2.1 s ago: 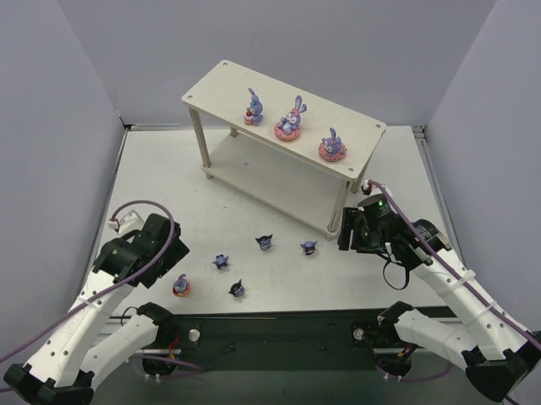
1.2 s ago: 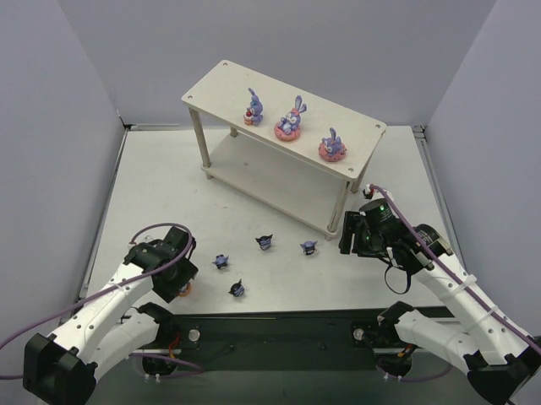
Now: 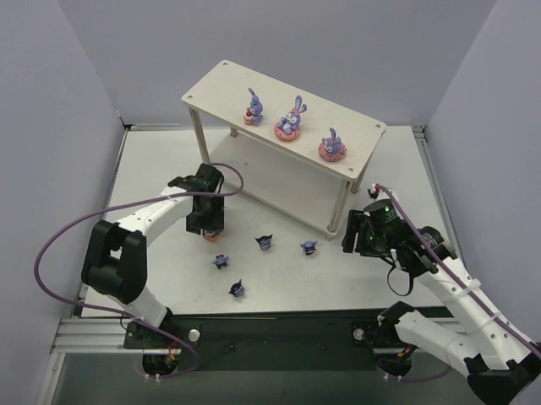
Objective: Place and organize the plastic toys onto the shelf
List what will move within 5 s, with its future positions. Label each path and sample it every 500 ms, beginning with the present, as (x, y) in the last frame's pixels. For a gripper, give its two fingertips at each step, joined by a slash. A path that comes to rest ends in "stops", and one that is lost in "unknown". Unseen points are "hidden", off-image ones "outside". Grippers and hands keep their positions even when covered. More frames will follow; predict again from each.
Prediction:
purple bunny toy in orange cup: (211, 230) (212, 231) (212, 232) hidden hidden hidden hidden (202, 156) (198, 104) (206, 98) (210, 97)
robot's left gripper: (200, 233)/(218, 233) (198, 222)/(222, 222) (196, 227)/(224, 224) (201, 230)/(223, 223) (201, 232)/(219, 226) (201, 228)/(215, 224) (199, 219)/(213, 216) (190, 156)/(205, 155) (186, 82)/(203, 87) (198, 93)/(213, 98) (200, 88)/(214, 96)
robot's right gripper: (344, 243)/(366, 246) (344, 242)/(367, 245) (344, 243)/(367, 245) (344, 243)/(367, 245) (344, 242)/(367, 244) (345, 240)/(368, 242) (345, 239)/(368, 242) (347, 235)/(370, 238) stops

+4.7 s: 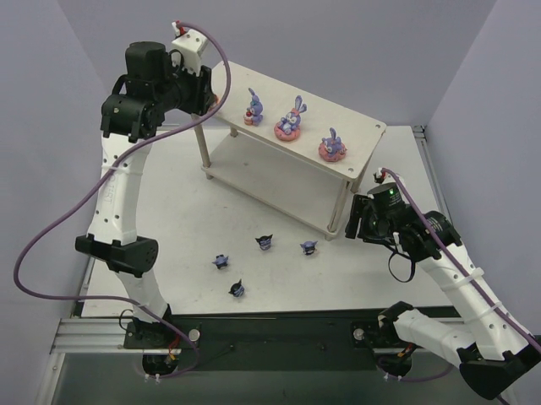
purple bunny toy in orange cup: (209, 99) (212, 96) (210, 93) (211, 92) (212, 92) (210, 104) (204, 179) (198, 219) stops
robot's left gripper: (199, 91)/(214, 98) (202, 86)/(217, 93) (201, 83)/(215, 90) (203, 81)/(216, 88) (201, 82)/(215, 90) (200, 82)/(216, 91) (196, 80)/(220, 93) (185, 125)/(211, 130) (181, 198)/(203, 194) (192, 207)/(208, 205) (191, 207)/(205, 208)
robot's right gripper: (347, 230)/(371, 233) (346, 231)/(369, 236) (344, 231)/(367, 236) (344, 231)/(367, 236) (344, 232)/(367, 237) (343, 233)/(366, 239) (343, 234)/(366, 239) (343, 234)/(365, 239) (341, 238)/(363, 242) stops

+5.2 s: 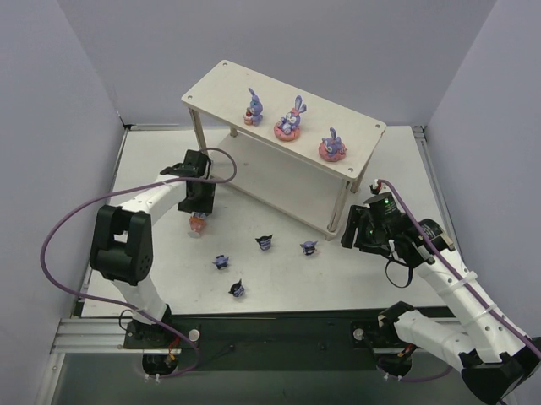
purple bunny toy in orange cup: (198, 221) (198, 220) (197, 220) (196, 221) (208, 217) (243, 199) (243, 199) (243, 199) (242, 201) (237, 204) (236, 205)
robot's left gripper: (191, 212)/(207, 214) (191, 217)/(207, 220) (186, 216)/(205, 219) (185, 224)/(204, 226) (193, 217)/(193, 217) (195, 211)/(206, 212) (217, 210)/(230, 204) (224, 198)/(232, 190) (225, 199)/(229, 193) (225, 195)/(228, 191) (218, 200)/(230, 190)

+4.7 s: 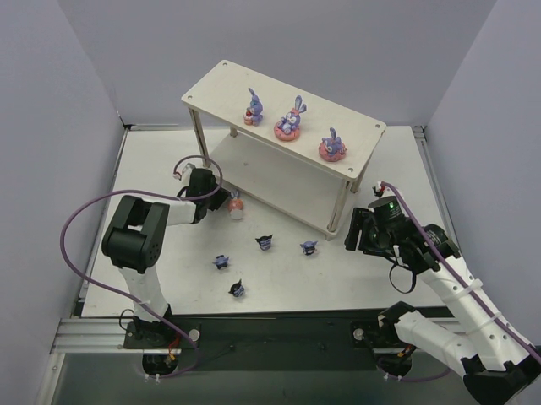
purple bunny toy in orange cup: (236, 205) (236, 205) (236, 205) (235, 205) (232, 202) (228, 198) (228, 204) (229, 213) (229, 214) (233, 217) (230, 228)
robot's left gripper: (225, 197)/(229, 193) (216, 198)/(230, 189) (221, 206)/(239, 199) (226, 212)/(243, 206) (226, 216)/(240, 213) (226, 202)/(239, 204) (226, 208)/(236, 217) (229, 215)/(236, 227) (229, 216)/(237, 228) (235, 220)/(242, 230) (240, 223)/(245, 237)
robot's right gripper: (347, 242)/(369, 245) (347, 241)/(370, 245) (347, 241)/(370, 245) (347, 241)/(370, 245) (346, 242)/(369, 246) (318, 243)/(339, 241) (269, 232)/(289, 221) (234, 211)/(252, 200) (223, 206)/(232, 200) (226, 205)/(232, 201) (223, 215)/(228, 209)

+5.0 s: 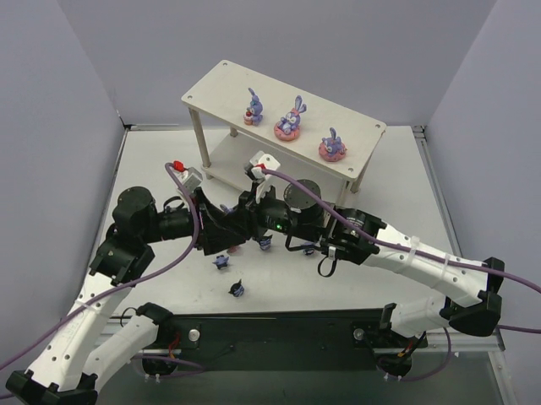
purple bunny toy in orange cup: (230, 229) (232, 230) (229, 228) (226, 220) (219, 172) (212, 106) (214, 89) stops
robot's left gripper: (240, 224)/(245, 238) (239, 230)/(245, 244) (237, 230)/(244, 245) (234, 228)/(241, 239) (219, 168)/(235, 176) (208, 100)/(225, 106) (212, 84)/(228, 94) (216, 87)/(231, 97) (215, 87)/(230, 96) (212, 86)/(233, 98) (209, 84)/(233, 98)
robot's right gripper: (222, 218)/(228, 212) (221, 221)/(227, 215) (220, 223)/(225, 217) (217, 223)/(237, 205) (256, 207)/(281, 190) (285, 239)/(310, 225) (294, 242)/(319, 230) (297, 244)/(322, 232) stops

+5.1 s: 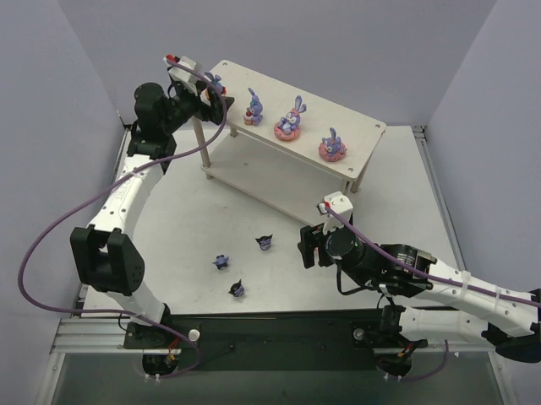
robot's left gripper: (208, 83)/(233, 98) (170, 86)/(201, 99) (166, 195)/(194, 192) (201, 270)/(223, 261) (208, 268)/(233, 260) (210, 269)/(231, 262) (216, 264)/(231, 258) (214, 258)/(230, 255) (211, 234)/(227, 233) (224, 182)/(238, 185) (225, 175)/(238, 178)
robot's right gripper: (299, 244)/(325, 234) (301, 245)/(326, 235) (298, 248)/(322, 238) (293, 253)/(316, 245) (298, 254)/(321, 247) (304, 249)/(327, 243) (307, 248)/(330, 242) (308, 247)/(331, 241) (310, 245)/(333, 239) (318, 241)/(341, 237) (326, 238)/(350, 233)

